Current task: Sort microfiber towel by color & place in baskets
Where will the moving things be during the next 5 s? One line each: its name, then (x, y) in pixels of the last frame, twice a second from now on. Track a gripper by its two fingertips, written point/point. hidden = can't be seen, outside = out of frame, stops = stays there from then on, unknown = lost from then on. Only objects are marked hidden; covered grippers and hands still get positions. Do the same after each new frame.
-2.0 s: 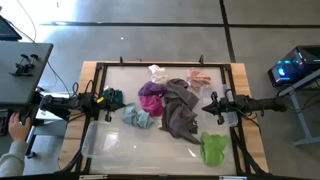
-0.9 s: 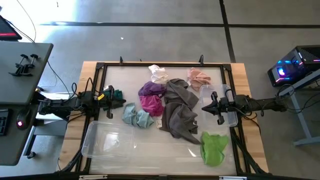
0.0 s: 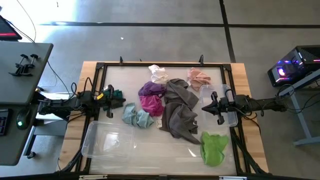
white towel: (158, 75) (158, 75) (158, 75) (158, 75) (159, 75) (159, 75) (159, 75) (153, 82) (138, 97) (123, 113) (118, 127)
robot's left gripper: (126, 100)/(126, 100) (127, 95)/(127, 95) (123, 82)/(123, 83) (136, 74)/(137, 74) (155, 66)/(158, 70) (157, 67)/(161, 72) (158, 73)/(160, 76) (163, 69)/(163, 69) (146, 65)/(146, 65) (99, 86)/(99, 86) (113, 111)/(113, 111)

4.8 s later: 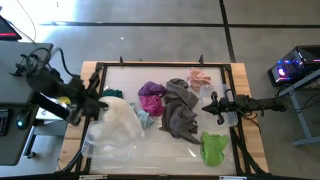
white towel: (117, 123) (118, 134) (102, 140) (90, 148) (92, 148) (97, 143) (106, 134) (105, 136) (102, 141) (112, 137) (112, 145)
robot's left gripper: (112, 104)/(112, 104) (102, 131)/(102, 131) (84, 133)/(84, 133) (68, 149)/(68, 149) (72, 145)/(72, 145) (75, 160)/(75, 160) (92, 129)/(92, 129) (88, 133)/(88, 133) (90, 121)/(90, 121) (100, 136)/(100, 136) (107, 132)/(107, 132)

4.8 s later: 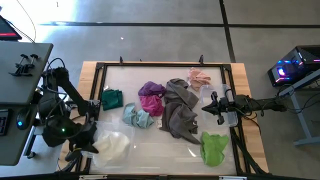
white towel: (111, 147) (112, 143) (114, 141) (115, 141) (116, 141) (112, 146) (110, 152) (113, 152) (113, 152) (112, 152) (115, 152)
large clear plastic bin: (108, 141) (108, 141) (108, 141) (108, 141) (108, 141) (107, 145) (106, 151) (108, 152) stops
robot's left gripper: (99, 151)/(99, 151) (109, 129)/(109, 129) (109, 145)/(109, 145) (106, 142)/(107, 146) (113, 142)/(113, 146) (116, 137)/(116, 141) (117, 141)/(118, 144) (128, 136)/(127, 139) (128, 133)/(125, 141) (131, 132)/(129, 138) (126, 135)/(123, 141)

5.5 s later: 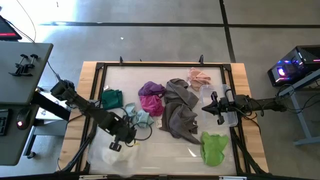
white towel: (118, 152) (119, 150) (118, 146) (116, 146) (113, 146) stops
large clear plastic bin: (114, 150) (113, 147) (113, 144) (110, 144) (108, 144) stops
robot's left gripper: (128, 135)/(127, 136) (123, 132)/(122, 132) (120, 127)/(119, 131) (116, 125)/(115, 129) (108, 126)/(108, 127) (108, 125)/(107, 130) (120, 106)/(121, 111) (139, 94)/(139, 100) (142, 81)/(143, 86) (133, 63)/(136, 67) (138, 76)/(140, 79)
robot's right gripper: (202, 109)/(202, 109) (202, 109)/(202, 109) (202, 109)/(202, 109) (202, 109)/(202, 109) (202, 109)/(202, 109) (202, 109)/(202, 109) (202, 109)/(202, 109) (202, 109)/(202, 109) (212, 99)/(212, 99) (204, 78)/(204, 78) (186, 72)/(188, 68)

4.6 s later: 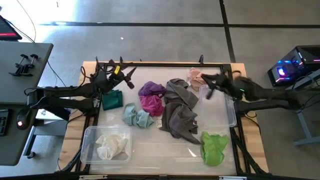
pale pink towel: (199, 79) (199, 79) (199, 79) (197, 78) (190, 76) (165, 80) (161, 92) (162, 94) (162, 95) (155, 93) (135, 113)
robot's left gripper: (134, 63)/(137, 67) (138, 80)/(141, 83) (139, 83)/(141, 87) (139, 82)/(141, 87) (142, 88)/(144, 93) (153, 98)/(153, 104) (166, 92)/(167, 101) (168, 95)/(168, 104) (168, 97)/(168, 104) (162, 103)/(162, 104) (143, 105)/(143, 106)
robot's right gripper: (199, 75)/(200, 74) (187, 74)/(189, 69) (192, 81)/(195, 76) (192, 83)/(193, 81) (182, 73)/(182, 73) (172, 86)/(172, 85) (168, 97)/(168, 97) (169, 102)/(168, 101) (168, 100)/(168, 99) (172, 102)/(171, 97) (173, 103)/(173, 98)

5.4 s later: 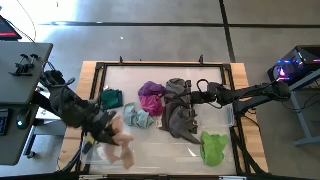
pale pink towel: (119, 143) (108, 148) (109, 148) (112, 148) (113, 148) (114, 145) (114, 145) (113, 146) (111, 146) stops
robot's left gripper: (121, 143)/(121, 144) (110, 144)/(110, 145) (112, 140)/(113, 141) (115, 139)/(118, 143) (108, 145)/(111, 149) (113, 127)/(116, 131) (110, 131)/(113, 135) (112, 139)/(114, 141) (106, 143)/(108, 144) (119, 119)/(119, 121) (132, 104)/(133, 106)

